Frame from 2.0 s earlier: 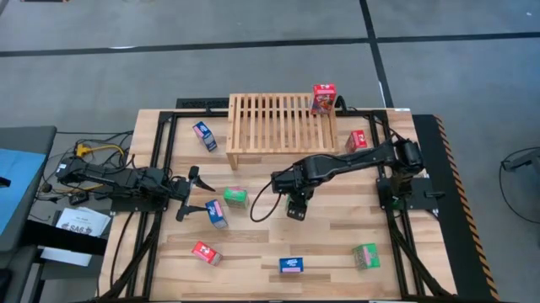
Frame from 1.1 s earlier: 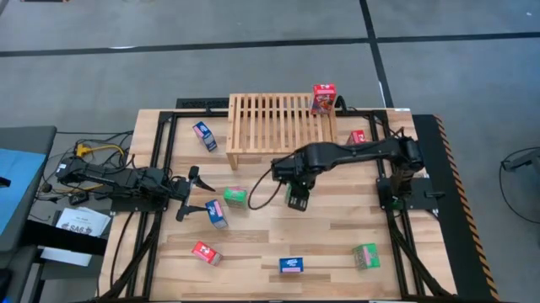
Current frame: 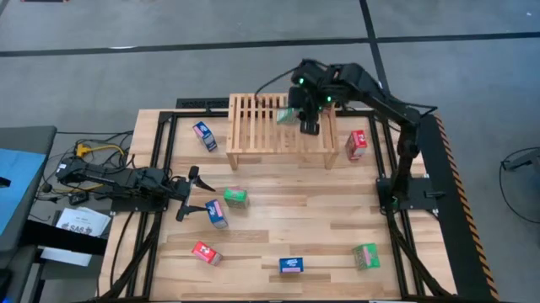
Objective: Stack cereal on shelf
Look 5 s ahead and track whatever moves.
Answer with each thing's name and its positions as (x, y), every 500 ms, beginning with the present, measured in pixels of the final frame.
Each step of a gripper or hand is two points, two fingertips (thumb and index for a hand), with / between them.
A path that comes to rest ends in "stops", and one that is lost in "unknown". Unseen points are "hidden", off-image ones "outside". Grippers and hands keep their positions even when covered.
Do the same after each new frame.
green cereal box: (289, 115) (282, 96) (282, 102) (283, 106) (284, 105) (286, 104) stops
hand on the right: outside outside outside outside outside (328, 300)/(330, 292) (326, 295)/(326, 287) (324, 290)/(323, 281) (327, 289)/(326, 281) (330, 288)/(330, 282) (333, 292)/(334, 288)
robot's right gripper: (298, 118)/(299, 109) (292, 98)/(293, 88) (295, 107)/(296, 98) (292, 111)/(293, 102) (295, 111)/(295, 102) (293, 111)/(294, 100) (291, 111)/(292, 98) (290, 109)/(290, 94) (290, 108)/(291, 93) (290, 106)/(291, 87) (293, 105)/(295, 86)

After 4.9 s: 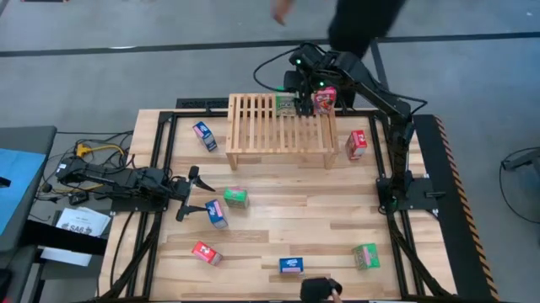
robot's left gripper: (216, 192)/(211, 209) (216, 192)/(211, 209) (216, 192)/(211, 209) (216, 192)/(211, 209) (216, 192)/(211, 209) (216, 192)/(211, 209) (216, 192)/(211, 209) (216, 192)/(211, 209) (216, 192)/(211, 209) (216, 192)/(211, 209) (216, 179)/(215, 198)
robot's right gripper: (292, 103)/(294, 83) (301, 121)/(301, 101) (308, 139)/(309, 119) (318, 162)/(318, 142) (323, 173)/(325, 154) (326, 177)/(329, 160) (328, 180)/(331, 164) stops

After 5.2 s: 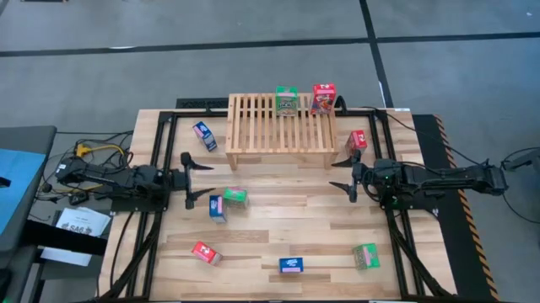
robot's left gripper: (214, 169)/(216, 187) (203, 149)/(210, 166) (194, 133)/(205, 150) (200, 135)/(211, 147) (201, 150)/(215, 159) (201, 173)/(216, 178) (203, 188)/(218, 193) (205, 195)/(220, 200) (210, 199)/(225, 205) stops

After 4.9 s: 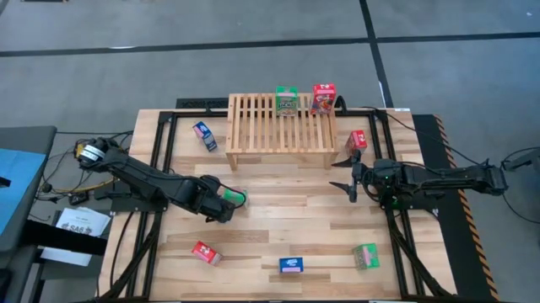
blue cereal box: (218, 209) (218, 209) (214, 203) (209, 197) (217, 169) (223, 122) (226, 97) (238, 97) (244, 102) stops
robot's left gripper: (209, 202)/(223, 208) (211, 203)/(221, 207) (207, 202)/(215, 206) (201, 188)/(207, 193) (209, 163)/(214, 172) (208, 115)/(216, 126) (217, 91)/(224, 102) (236, 92)/(238, 103) (243, 94)/(241, 105) stops

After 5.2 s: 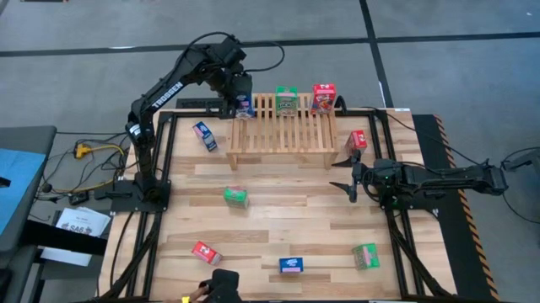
hand on the left: (204, 298)/(207, 286) (202, 300)/(206, 281) (196, 301)/(196, 285) (193, 301)/(191, 287) outside outside outside outside outside outside outside
robot's left gripper: (243, 98)/(242, 108) (243, 94)/(241, 108) (244, 89)/(242, 106) (234, 92)/(233, 110) (232, 103)/(232, 120) (226, 115)/(229, 134) (222, 145)/(224, 164) (214, 169)/(213, 188) (215, 177)/(212, 195) (213, 174)/(213, 192) (212, 166)/(215, 184)

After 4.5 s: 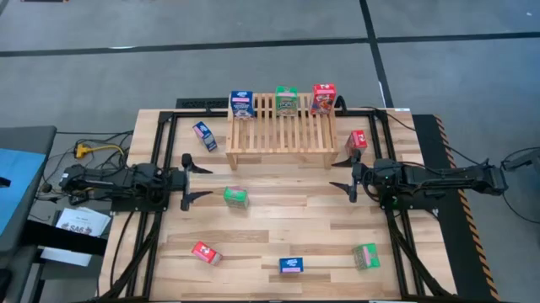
robot's right gripper: (329, 183)/(331, 165) (329, 183)/(331, 165) (329, 183)/(331, 165) (329, 183)/(331, 165) (328, 181)/(331, 165) (334, 167)/(336, 148) (357, 122)/(370, 108) (369, 109)/(387, 101) (358, 123)/(375, 118) (355, 132)/(372, 129) (352, 140)/(368, 138)

